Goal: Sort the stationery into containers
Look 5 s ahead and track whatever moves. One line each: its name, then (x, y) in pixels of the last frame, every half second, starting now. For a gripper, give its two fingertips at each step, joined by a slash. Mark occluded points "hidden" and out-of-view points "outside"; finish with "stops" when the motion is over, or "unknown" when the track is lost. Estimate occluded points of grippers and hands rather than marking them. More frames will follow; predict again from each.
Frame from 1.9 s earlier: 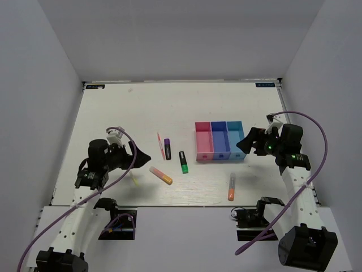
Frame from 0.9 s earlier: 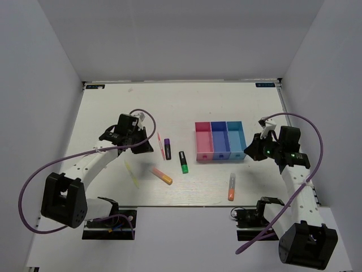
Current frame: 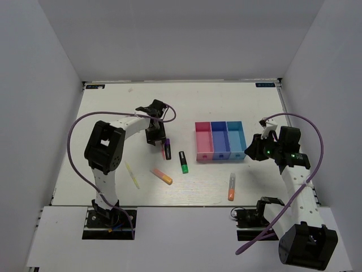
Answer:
thin pink pen: (161, 146) (161, 146) (160, 146) (182, 136) (202, 132) (205, 141) stops
thin yellow pen: (132, 175) (132, 175) (132, 175) (132, 175) (132, 175) (132, 175) (132, 175) (132, 175) (149, 160) (184, 133) (206, 130)
robot's left gripper: (155, 144)/(162, 143) (156, 141)/(162, 140) (158, 142)/(159, 142) (169, 129)/(170, 129) (204, 121)/(205, 121) (200, 127)/(207, 127) (141, 156)/(151, 154) (125, 175)/(133, 171) (132, 171)/(132, 171) (187, 124)/(187, 124) (207, 121)/(207, 121)

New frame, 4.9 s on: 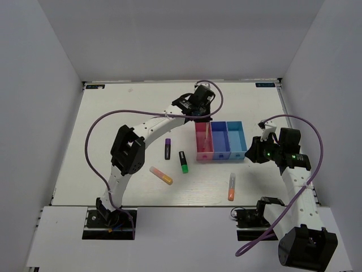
thin yellow pen: (207, 128) (202, 140) (200, 141) stops
yellow-capped highlighter: (161, 175) (161, 175) (161, 175) (161, 175) (162, 175) (177, 163) (205, 142) (219, 135) (219, 139) stops
robot's left gripper: (208, 120)/(208, 120) (200, 132)/(205, 132) (166, 147)/(174, 144) (153, 172)/(161, 168) (157, 176)/(163, 172) (165, 169)/(169, 167) (210, 131)/(215, 131) (217, 131)/(222, 131) (217, 131)/(225, 131) (199, 144)/(204, 145) (160, 170)/(169, 172)
robot's right gripper: (246, 154)/(249, 153) (243, 155)/(252, 152) (243, 155)/(252, 152) (243, 155)/(252, 152) (243, 155)/(252, 152) (242, 155)/(253, 152) (247, 154)/(248, 153) (245, 154)/(250, 153) (243, 154)/(251, 153) (238, 166)/(241, 165) (235, 186)/(237, 174)

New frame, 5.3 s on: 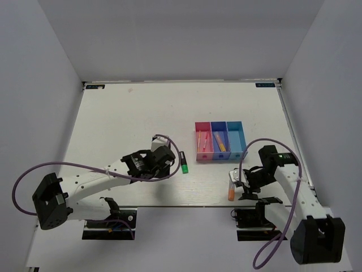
orange-capped highlighter: (232, 186) (232, 186) (232, 186) (232, 187) (232, 188) (231, 185) (230, 172) (230, 148) (228, 138) (222, 141) (217, 144)
robot's left gripper: (158, 169)/(167, 171) (149, 176)/(159, 178) (148, 178)/(158, 179) (149, 180)/(158, 181) (149, 182)/(159, 182) (149, 183)/(158, 183) (151, 183)/(160, 184) (154, 182)/(163, 183) (156, 180)/(165, 182) (156, 161)/(166, 160) (161, 151)/(171, 149)
robot's right gripper: (239, 199)/(234, 183) (244, 194)/(237, 181) (238, 189)/(231, 175) (235, 193)/(228, 180) (232, 189)/(229, 184) (232, 193)/(230, 189) (229, 170)/(228, 166) (228, 150)/(230, 146) (224, 137)/(227, 135) (222, 138)/(225, 137) (220, 135)/(226, 134)

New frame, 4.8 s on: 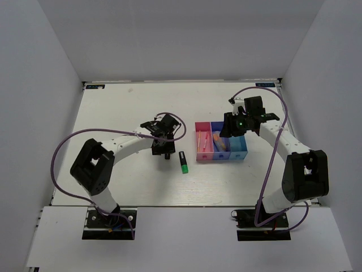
purple-capped black marker: (167, 149) (167, 149) (166, 150) (200, 133) (228, 129) (235, 136) (236, 141) stops
robot's left gripper: (161, 154)/(171, 152) (162, 149)/(172, 147) (164, 148)/(169, 148) (196, 132)/(202, 132) (232, 125)/(237, 123) (233, 130)/(240, 127) (216, 135)/(217, 135) (177, 154)/(184, 154) (178, 158)/(185, 157) (178, 161)/(186, 160) (178, 162)/(183, 161)
robot's right gripper: (220, 135)/(226, 134) (225, 132)/(229, 131) (229, 141)/(235, 139) (249, 139)/(249, 139) (264, 136)/(264, 136) (265, 136)/(266, 136) (260, 138)/(264, 138) stops

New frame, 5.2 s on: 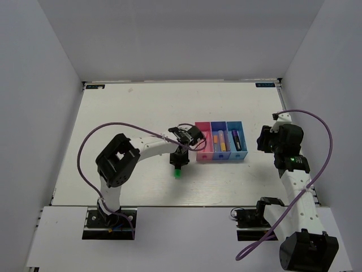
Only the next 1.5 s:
green-capped black marker: (178, 167) (221, 143) (238, 139) (236, 141)
robot's left gripper: (176, 164)/(181, 164) (226, 135)/(232, 135) (237, 132)/(242, 132) (235, 131)/(241, 130)

